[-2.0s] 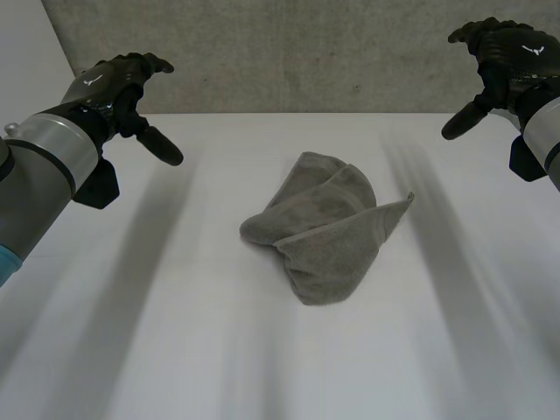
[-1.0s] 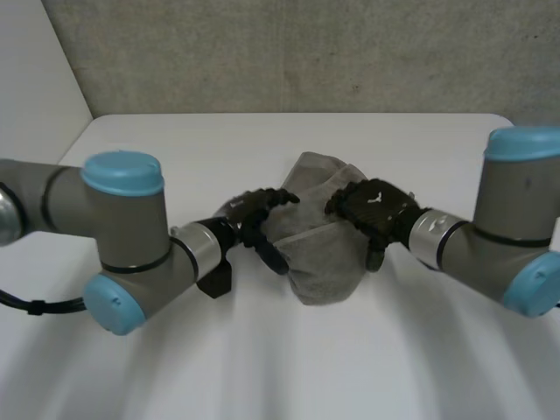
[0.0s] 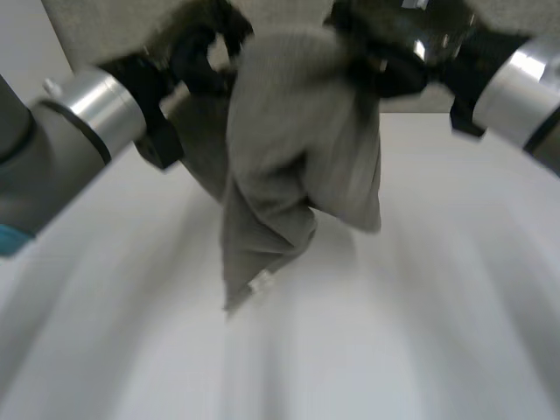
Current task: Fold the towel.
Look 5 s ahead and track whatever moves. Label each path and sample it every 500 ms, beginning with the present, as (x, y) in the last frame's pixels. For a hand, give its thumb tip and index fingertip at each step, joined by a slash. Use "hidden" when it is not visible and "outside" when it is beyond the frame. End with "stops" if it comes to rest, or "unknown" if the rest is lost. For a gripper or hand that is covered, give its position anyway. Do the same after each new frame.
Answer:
gray towel: (285, 149) (273, 238) (273, 262) (271, 261) (271, 261) (271, 261) (272, 259) (276, 250) (279, 243) stops
left hand: (233, 84)/(247, 45) (280, 205)/(318, 97) (215, 281)/(237, 186) (196, 402)/(228, 298) (189, 402)/(219, 312) (181, 401)/(209, 326) (175, 386)/(198, 328) (177, 316)/(184, 284) (150, 272)/(156, 251) (133, 267)/(140, 248) (125, 266)/(131, 246)
right hand: (357, 77)/(337, 39) (405, 178)/(365, 101) (396, 264)/(338, 192) (404, 282)/(341, 228) (403, 288)/(340, 235) (402, 295)/(339, 241) (403, 296)/(341, 241) (409, 273)/(357, 215) (415, 230)/(365, 182) (427, 220)/(379, 180) (427, 219)/(390, 184)

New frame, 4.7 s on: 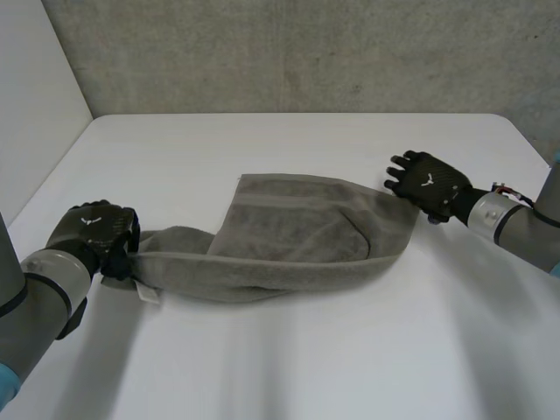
right hand: (433, 220)/(386, 184) (421, 219)/(394, 184) (414, 221)/(399, 196) (415, 224)/(399, 198) (420, 225)/(403, 198) (423, 225)/(405, 198) (422, 224)/(402, 197) (420, 224)/(403, 201) (419, 223)/(405, 204) (417, 224)/(403, 204) (414, 226)/(398, 203)

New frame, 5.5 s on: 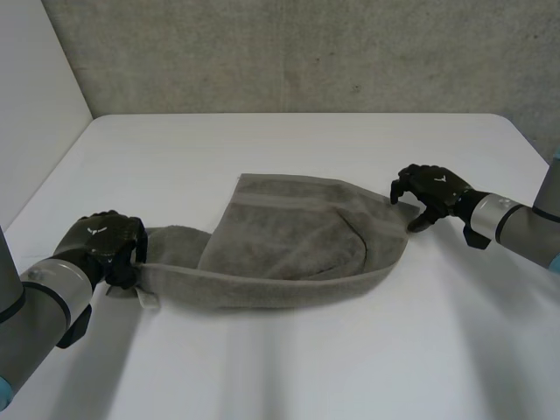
gray towel: (275, 245) (275, 245) (276, 244) (305, 239) (340, 239) (331, 259) (336, 257) (361, 245) (326, 239) (321, 259) (297, 265)
left hand: (134, 279)/(141, 261) (134, 280)/(141, 263) (133, 279)/(140, 261) (126, 221)/(133, 207) (143, 189)/(156, 160) (235, 324)/(254, 256) (259, 317)/(263, 284) (194, 219)/(198, 194) (152, 249)/(161, 223) (156, 268)/(165, 241) (149, 257)/(155, 233)
right hand: (410, 228)/(394, 202) (402, 232)/(394, 212) (405, 214)/(403, 201) (446, 175)/(446, 162) (489, 157)/(490, 144) (463, 215)/(461, 205) (467, 222)/(465, 211) (499, 231)/(499, 220) (558, 203)/(557, 188) (473, 233)/(470, 222) (452, 206)/(450, 196)

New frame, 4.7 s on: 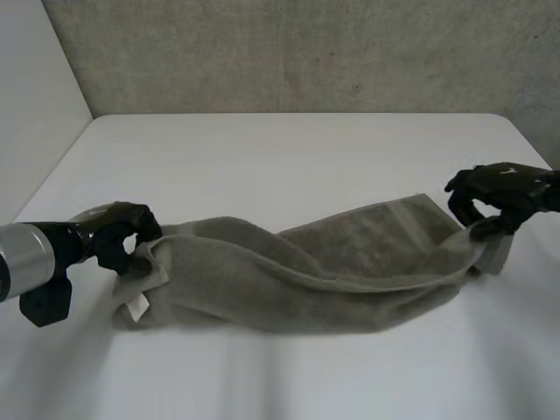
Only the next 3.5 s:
gray towel: (306, 270) (291, 261) stops
left hand: (148, 267)/(156, 241) (150, 251)/(155, 228) (147, 264)/(158, 230) (128, 261)/(150, 202) (128, 293)/(157, 225) (119, 296)/(141, 240) (118, 284)/(132, 251) (129, 277)/(137, 261)
right hand: (473, 233)/(470, 222) (438, 188)/(437, 178) (433, 201)/(419, 169) (453, 188)/(427, 126) (463, 237)/(421, 177) (464, 265)/(415, 204) (462, 270)/(412, 210) (463, 272)/(413, 213)

